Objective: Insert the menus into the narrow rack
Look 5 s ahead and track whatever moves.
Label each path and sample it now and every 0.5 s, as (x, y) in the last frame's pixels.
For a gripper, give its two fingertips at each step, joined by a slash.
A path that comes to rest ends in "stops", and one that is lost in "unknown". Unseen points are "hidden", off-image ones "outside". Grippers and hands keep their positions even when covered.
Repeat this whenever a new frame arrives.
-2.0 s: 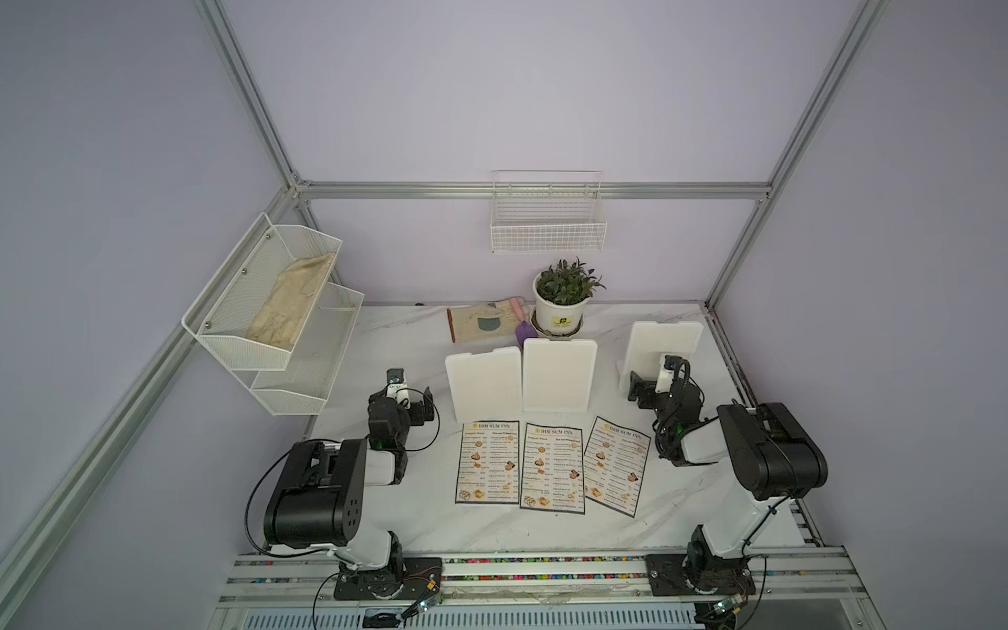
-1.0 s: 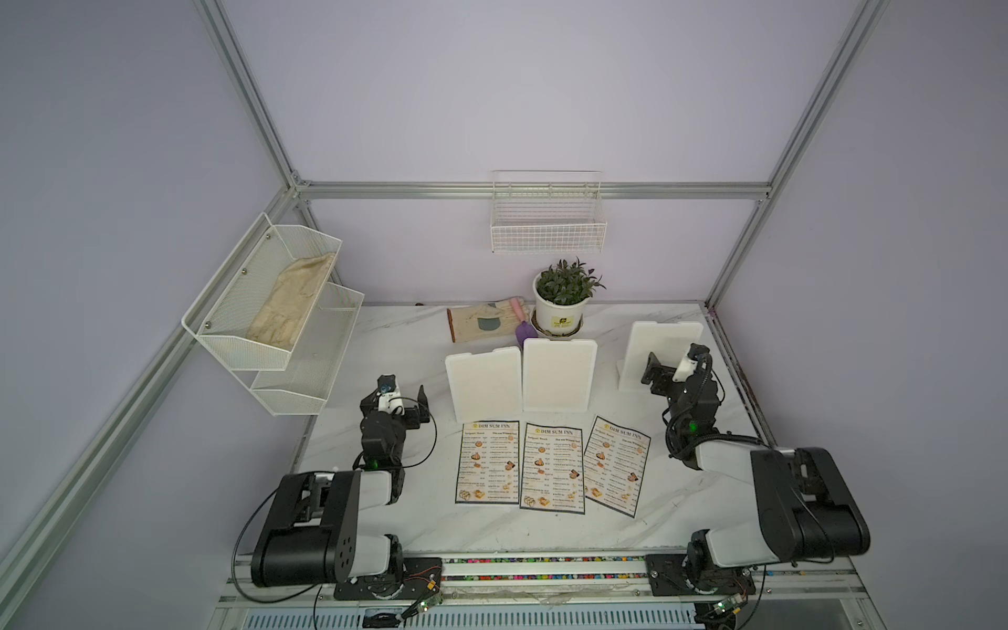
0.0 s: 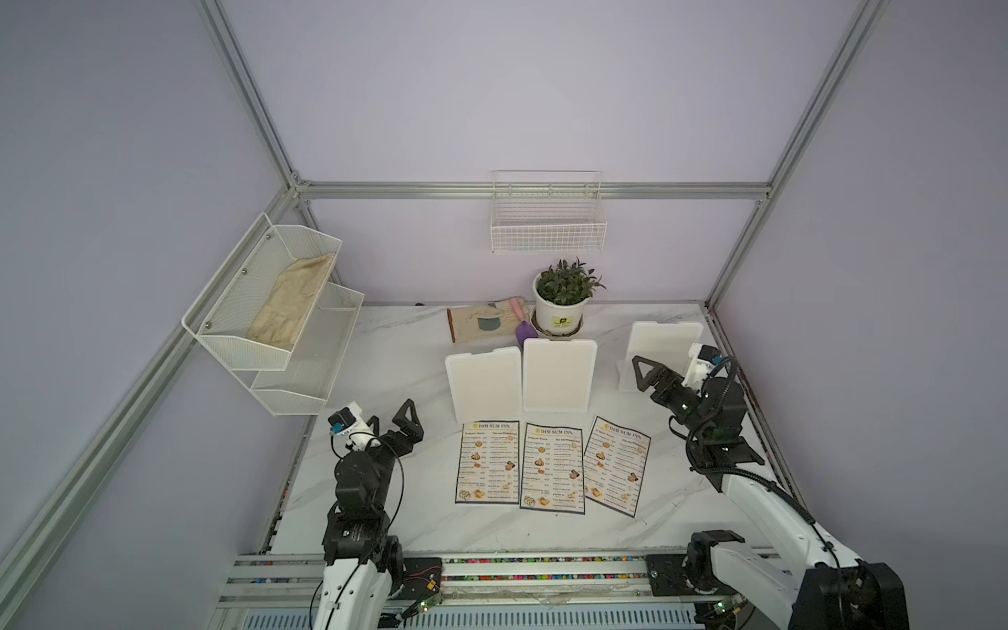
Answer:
dim sum menu sheet: (488, 461) (488, 461) (488, 461) (488, 461) (488, 461) (486, 463) (484, 461) (484, 465) (506, 458) (518, 455) (512, 452)
robot's left gripper: (377, 417)/(410, 402) (388, 429)/(418, 407) (403, 446)/(433, 424) (431, 451)/(458, 436) (442, 452)/(467, 440) (450, 452)/(473, 442) (458, 444)/(474, 437) (454, 448)/(476, 438) (439, 436)/(467, 421) (450, 422)/(474, 421) (469, 423)/(487, 427)
robot's right gripper: (635, 359)/(657, 371) (619, 383)/(635, 394) (559, 402)/(579, 402) (510, 437)/(524, 434) (506, 442)/(520, 439) (496, 439)/(514, 435) (487, 443)/(504, 439) (495, 447)/(499, 446) (509, 438)/(512, 437) (533, 434)/(535, 433) (519, 431)/(521, 430)

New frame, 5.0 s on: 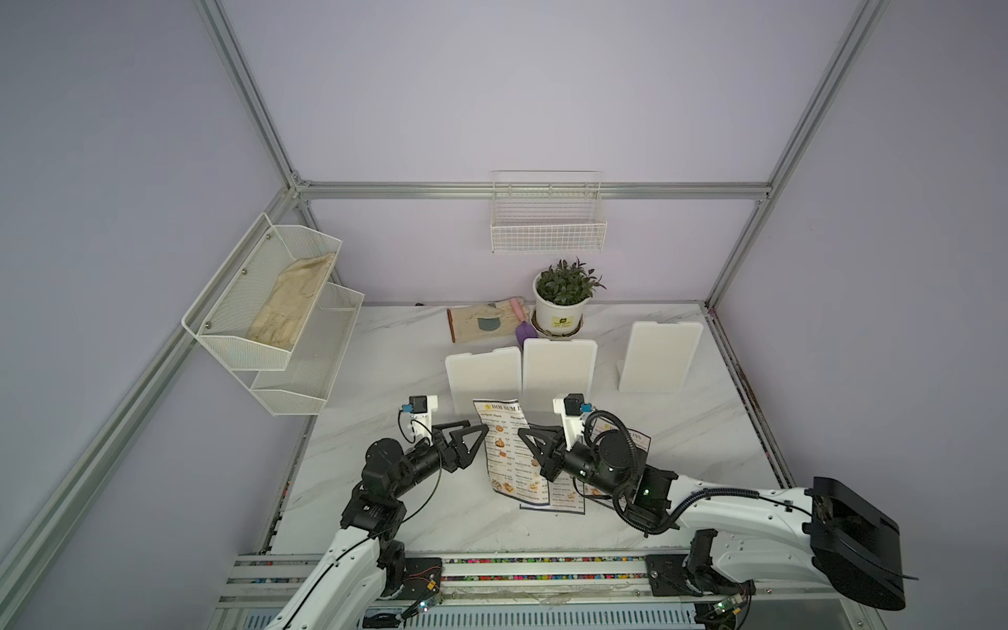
dim sum menu sheet: (512, 452) (504, 447) (499, 438) (502, 436) (506, 427) (520, 428) (520, 427) (519, 426) (519, 424) (523, 416) (527, 409)
robot's left gripper: (469, 423)/(487, 427) (473, 421)/(486, 426) (478, 420)/(482, 422) (480, 422)/(480, 422) (486, 421)/(486, 422) (502, 425)/(503, 427) (504, 424)/(504, 426) (497, 418)/(497, 419) (495, 417)/(496, 418) (495, 416)/(495, 418) (490, 408)/(496, 415)
robot's right gripper: (519, 431)/(521, 430) (512, 426)/(513, 425) (503, 422)/(504, 421) (510, 421)/(522, 410) (547, 433)/(572, 406) (543, 437)/(559, 408) (534, 454)/(537, 420) (540, 441)/(542, 415) (538, 425)/(539, 408) (535, 405)/(536, 404) (543, 390)/(543, 390)

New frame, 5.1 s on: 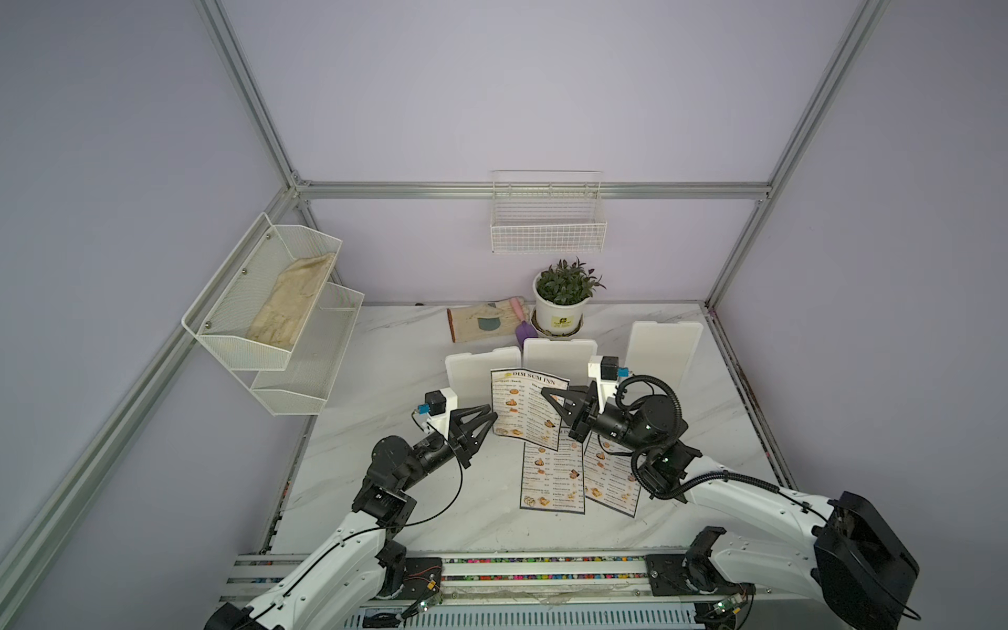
dim sum menu sheet: (528, 408) (533, 395) (515, 404) (510, 404) (500, 378) (496, 364) (485, 342) (477, 331) (476, 318) (476, 308) (476, 302)
robot's left gripper: (490, 407)/(496, 415) (486, 385)/(496, 394) (478, 382)/(491, 402) (483, 389)/(494, 411) (487, 394)/(491, 401) (479, 379)/(480, 380) (470, 359)/(471, 359) (460, 342)/(461, 343) (455, 324)/(458, 327) stops
robot's right gripper: (543, 390)/(544, 389) (528, 373)/(529, 372) (531, 400)/(531, 399) (522, 392)/(522, 391) (517, 353)/(517, 352) (511, 338)/(512, 337) (497, 316)/(498, 316) (489, 300)/(490, 299) (490, 290)/(490, 290) (492, 278)/(493, 277) (492, 276)/(493, 275)

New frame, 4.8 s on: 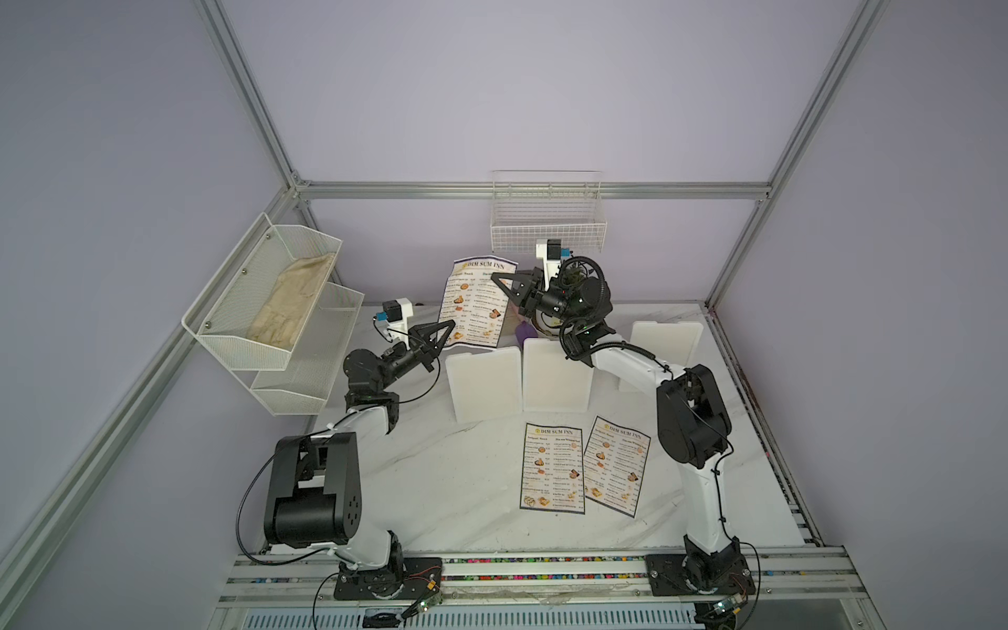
robot's right gripper: (493, 275)/(493, 275) (492, 277)/(492, 276) (492, 295)/(494, 289) (492, 297)/(492, 294) (491, 297)/(491, 297) (495, 301)/(495, 301) (488, 303)/(488, 302) stops

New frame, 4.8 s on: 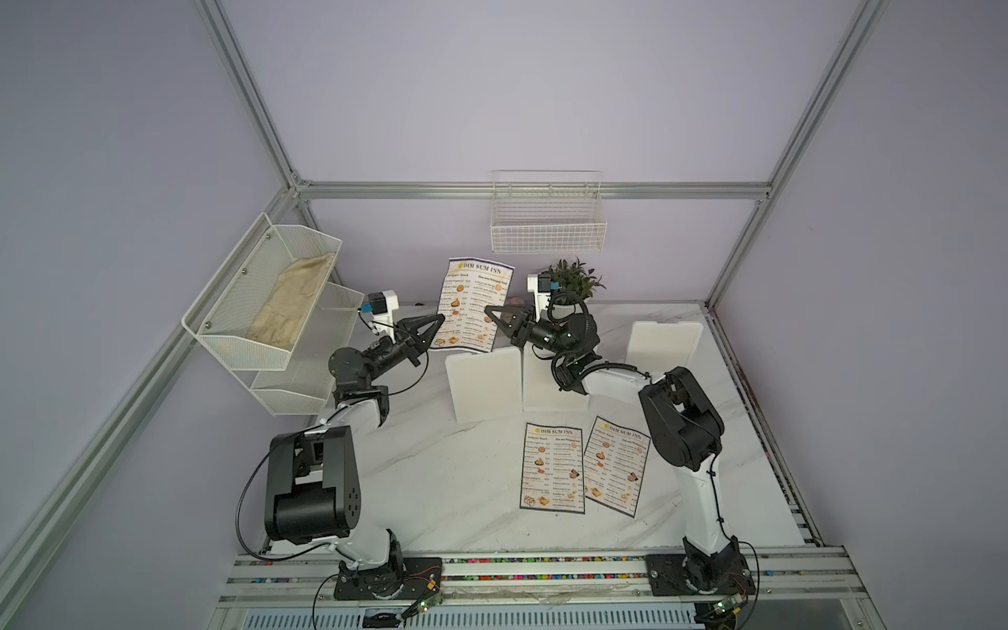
robot's left gripper: (443, 316)/(443, 317) (443, 316)/(443, 317) (441, 315)/(444, 318) (440, 313)/(443, 317) (440, 314)/(443, 317) (441, 314)/(443, 317) (440, 314)/(443, 317) (437, 320)/(445, 328) (429, 338)/(441, 346) (438, 367)/(449, 371) (443, 375)/(452, 378)
robot's right gripper: (485, 309)/(485, 309) (486, 311)/(486, 310) (487, 315)/(488, 315) (486, 303)/(486, 302) (486, 303)/(486, 303) (487, 308)/(487, 308) (489, 315)/(490, 314) (492, 315)/(492, 315) (498, 314)/(499, 314) (501, 317)/(501, 316) (502, 324)/(502, 324)

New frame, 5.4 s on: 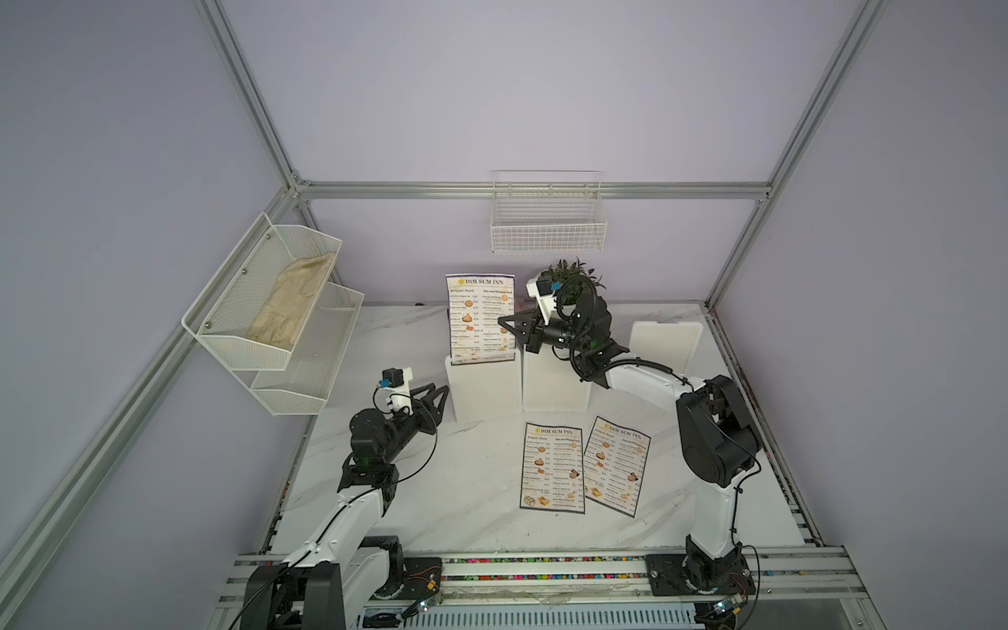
dim sum menu sheet: (482, 320) (482, 331) (482, 334) (484, 340) (485, 345) (485, 348) (486, 355) (486, 362) (486, 369) (485, 372) (485, 378)

